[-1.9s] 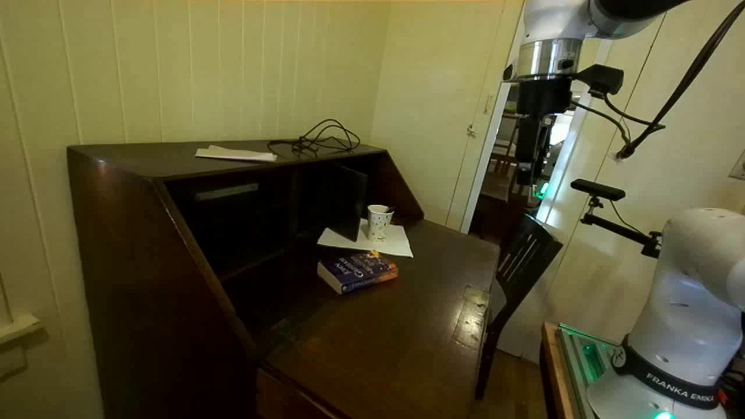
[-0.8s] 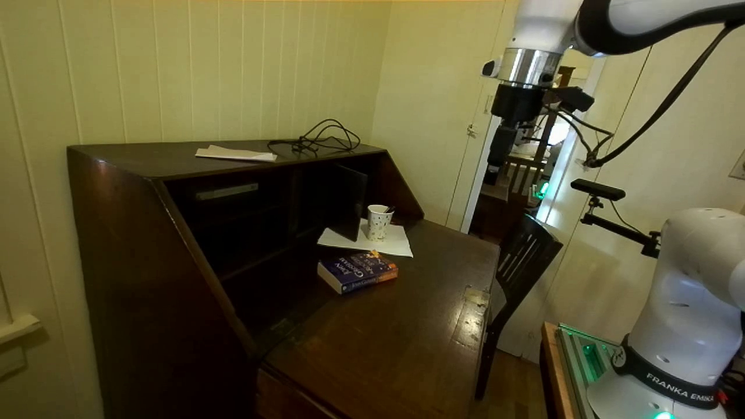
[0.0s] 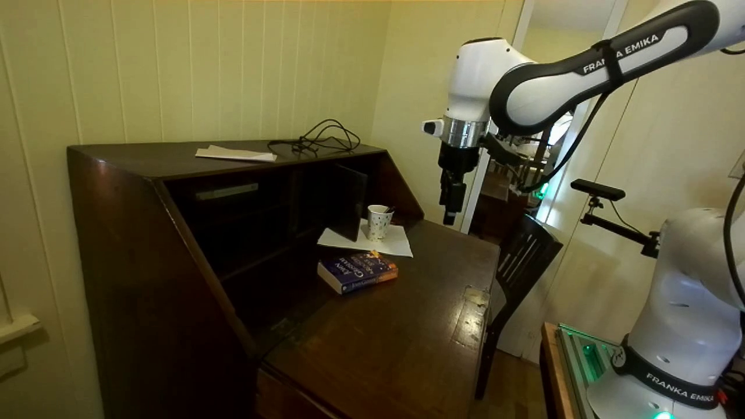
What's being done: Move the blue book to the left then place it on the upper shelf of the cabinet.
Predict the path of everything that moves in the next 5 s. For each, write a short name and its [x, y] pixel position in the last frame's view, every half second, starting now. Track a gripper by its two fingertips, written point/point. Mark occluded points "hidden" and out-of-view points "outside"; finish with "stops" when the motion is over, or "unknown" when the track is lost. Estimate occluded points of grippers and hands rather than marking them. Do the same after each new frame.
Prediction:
gripper: [443, 204]/[447, 222] [437, 204]/[441, 224] [417, 231]/[427, 255] [412, 242]/[424, 266] [403, 243]/[416, 268] [391, 252]/[406, 277] [387, 255]/[401, 280] [378, 255]/[392, 281] [376, 258]/[390, 284] [376, 263]/[391, 288] [365, 261]/[379, 287]

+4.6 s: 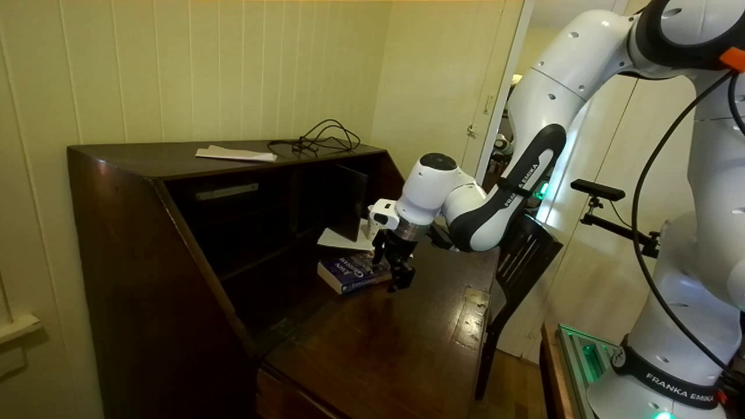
blue paperback book: [357, 272] [357, 272] [356, 272] [359, 267] [360, 265] [360, 265] [360, 265] [360, 266] [357, 276] [355, 308] [362, 337]
gripper: [375, 264]/[390, 290] [362, 260]/[376, 287] [357, 267]/[367, 286] [360, 268]/[364, 274] [366, 246]/[374, 264] [370, 243]/[373, 268] [369, 246]/[365, 257] [364, 258]/[364, 258] [362, 269]/[362, 269] [357, 302]/[357, 302] [372, 331]/[373, 331]

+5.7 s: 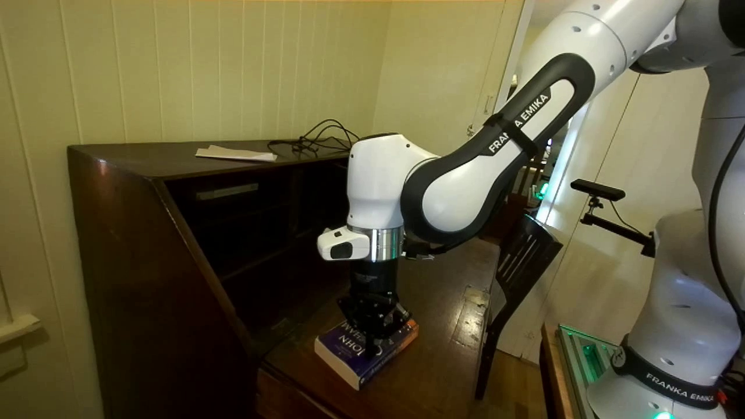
blue paperback book: [367, 347] [367, 347] [367, 347] [367, 347] [365, 346] [341, 358] [322, 370] stops
gripper: [371, 351]/[372, 352] [368, 317]/[368, 317] [370, 313]/[370, 314] [373, 320]/[373, 321] [367, 332]/[367, 332] [345, 340]/[345, 340] [321, 358]/[321, 359] [325, 354]/[325, 354] [309, 324]/[321, 330] [302, 321]/[324, 332] [302, 321]/[324, 332]

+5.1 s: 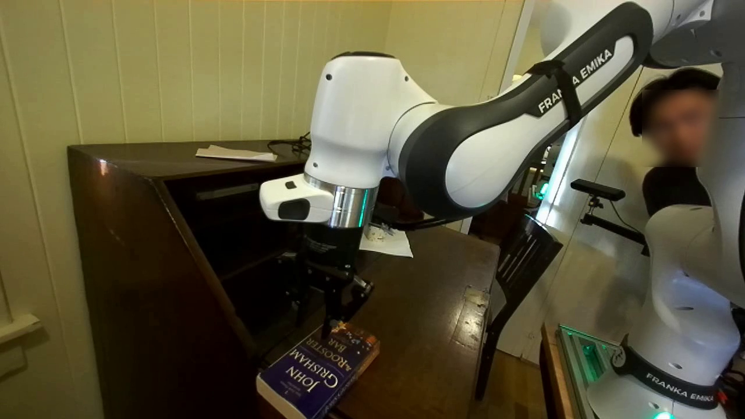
gripper: [302, 321]/[324, 332] [302, 321]/[324, 332] [302, 321]/[324, 332] [300, 315]/[336, 339] [317, 284]/[351, 328] [332, 276]/[360, 321] [333, 280]/[341, 335] [309, 304]/[301, 369] [308, 304]/[296, 368] [314, 326]/[293, 390] [284, 350]/[257, 413]

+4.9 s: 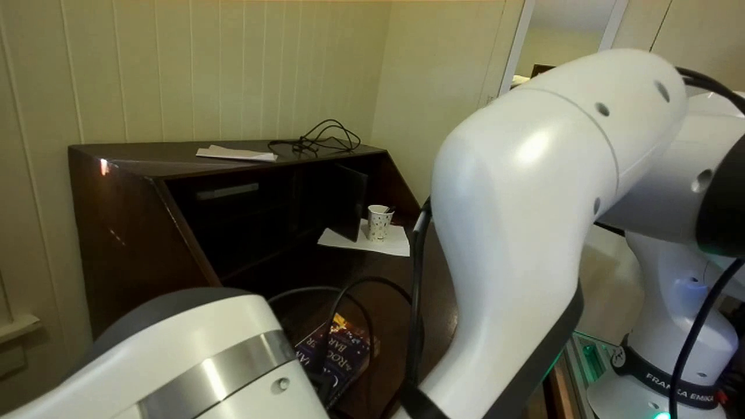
blue paperback book: [317, 372] [317, 372] [317, 372] [317, 372] [317, 372] [322, 365] [326, 358] [318, 349] [306, 339] [288, 313] hidden
gripper: [288, 347]/[262, 410] [259, 369]/outside [273, 371]/outside [288, 369]/outside [293, 371]/outside [305, 365]/[292, 413] [312, 373]/[307, 394] [311, 374]/[307, 391] [293, 357]/[290, 376] [273, 317]/[268, 336] [252, 282]/[243, 300]

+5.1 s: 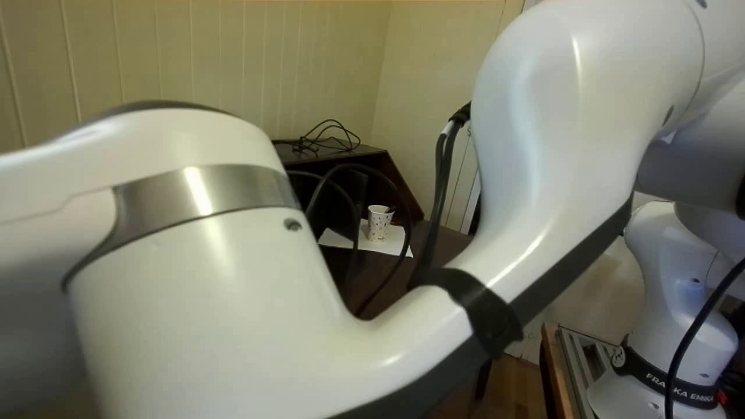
blue paperback book: hidden hidden hidden hidden [376, 215] [379, 212] [385, 212] [391, 210] [368, 207] [342, 204] [316, 202]
gripper: [254, 277]/[245, 295] [301, 246]/[292, 263] [312, 244]/[303, 262] [342, 214]/[333, 228] [386, 192]/[375, 203] [386, 194]/[377, 204] [392, 211]/[388, 225] [394, 204]/[393, 217] [372, 199]/[372, 213] [348, 191]/[348, 205] [327, 202]/[327, 215]

